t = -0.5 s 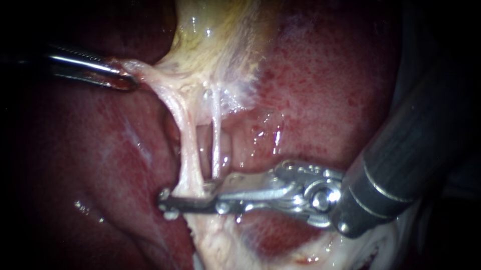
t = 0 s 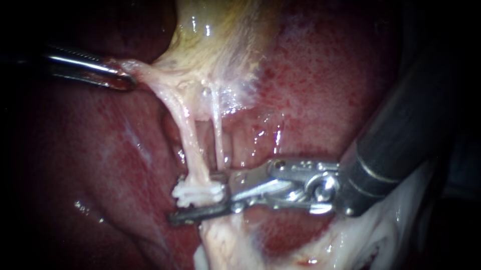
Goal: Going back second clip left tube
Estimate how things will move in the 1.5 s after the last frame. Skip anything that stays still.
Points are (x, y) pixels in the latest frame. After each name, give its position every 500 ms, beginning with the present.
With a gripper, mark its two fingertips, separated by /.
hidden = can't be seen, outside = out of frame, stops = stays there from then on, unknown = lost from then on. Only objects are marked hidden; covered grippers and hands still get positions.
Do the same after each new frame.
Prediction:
gallbladder with pale ducts: (209, 72) (207, 73) (210, 74) (218, 76)
left gripper: (138, 76)/(132, 86) (134, 74)/(129, 85) (137, 76)/(132, 86) (156, 91)/(150, 100)
right gripper: (179, 179)/(169, 219) (227, 158)/(228, 205) (285, 137)/(286, 188) (294, 130)/(295, 181)

